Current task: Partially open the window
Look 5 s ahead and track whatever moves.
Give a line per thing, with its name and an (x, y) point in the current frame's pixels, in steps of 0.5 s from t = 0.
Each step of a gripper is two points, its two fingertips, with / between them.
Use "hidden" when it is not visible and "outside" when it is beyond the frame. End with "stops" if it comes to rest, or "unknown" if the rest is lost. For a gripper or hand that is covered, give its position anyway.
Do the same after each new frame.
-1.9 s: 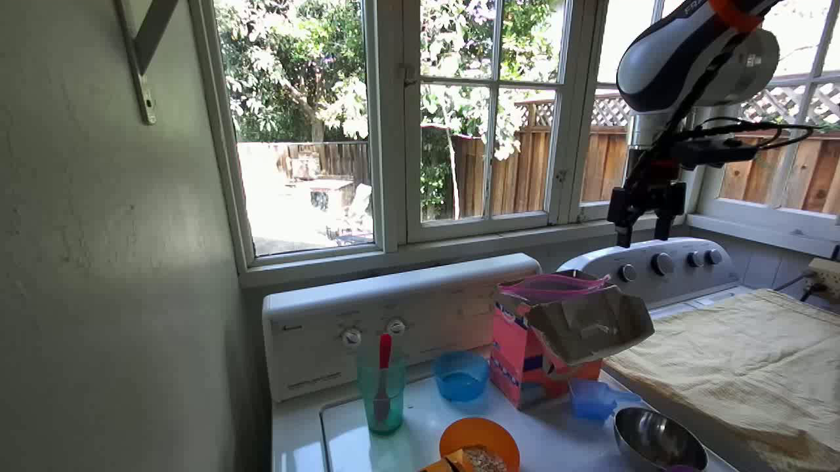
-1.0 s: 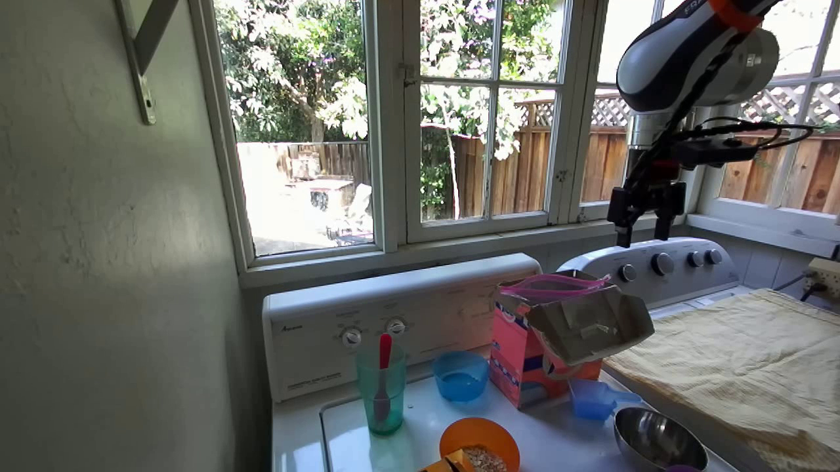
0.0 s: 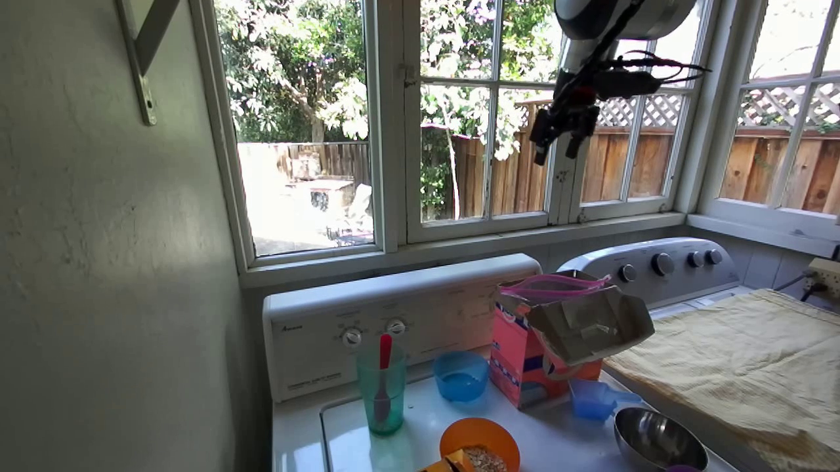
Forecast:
gripper: (569, 157)/(541, 164) (511, 104)/(483, 110) (498, 96)/(471, 102) (493, 91)/(465, 97) (471, 80)/(439, 79) (471, 80)/(440, 78) (458, 62)/(427, 60) (446, 68)/(416, 64) (444, 71)/(413, 66) stops

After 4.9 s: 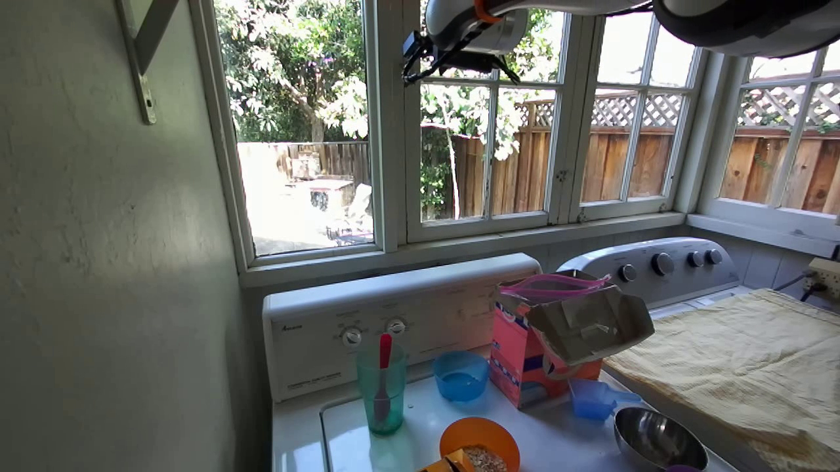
gripper: (441, 72)/(411, 67) (434, 72)/(411, 68) (431, 73)/(412, 70) (427, 74)/(414, 72) (420, 73)/(419, 73) (420, 73)/(420, 73) (417, 74)/(417, 74) (417, 75)/(410, 74) (431, 71)/(406, 69) (427, 72)/(408, 71) (423, 73)/(408, 72)

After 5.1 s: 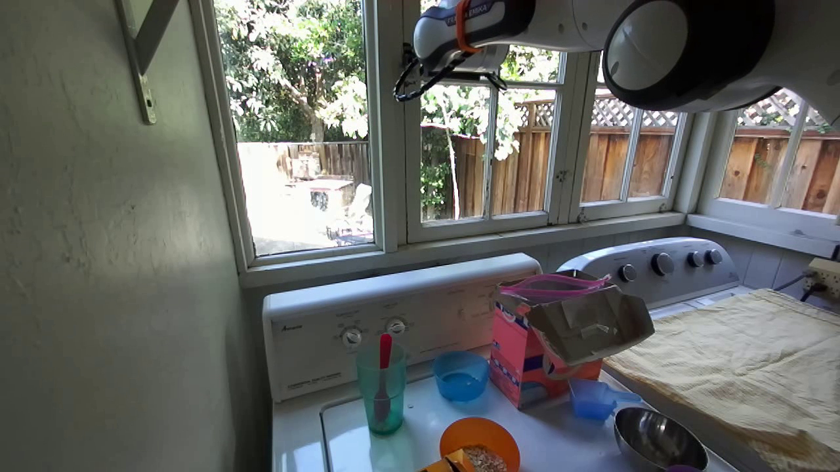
gripper: (422, 73)/(408, 72) (419, 70)/(410, 70) (420, 71)/(412, 71) (417, 71)/(412, 71) (417, 72)/(413, 72) (416, 73)/(412, 71) (415, 74)/(412, 71) (414, 74)/(411, 70) (417, 73)/(414, 69) (431, 70)/(428, 66) (457, 65)/(453, 61)

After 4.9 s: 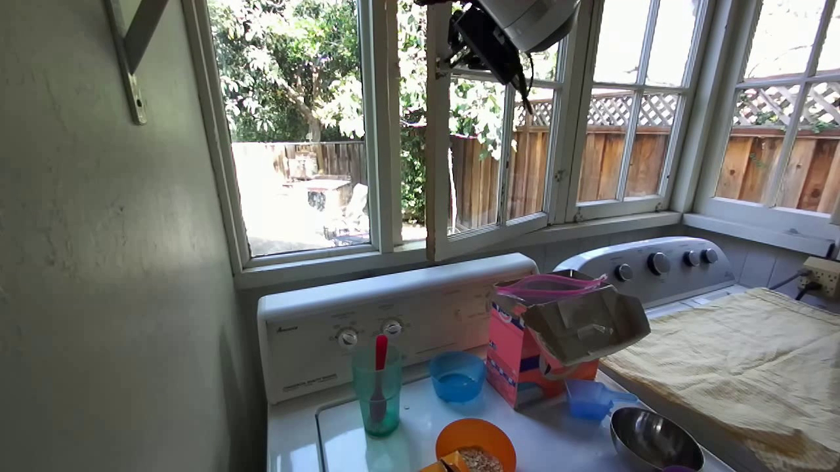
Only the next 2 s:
gripper: (453, 66)/(449, 62) (468, 79)/(450, 68) (500, 52)/(454, 38) (513, 45)/(465, 34) (513, 46)/(465, 34)

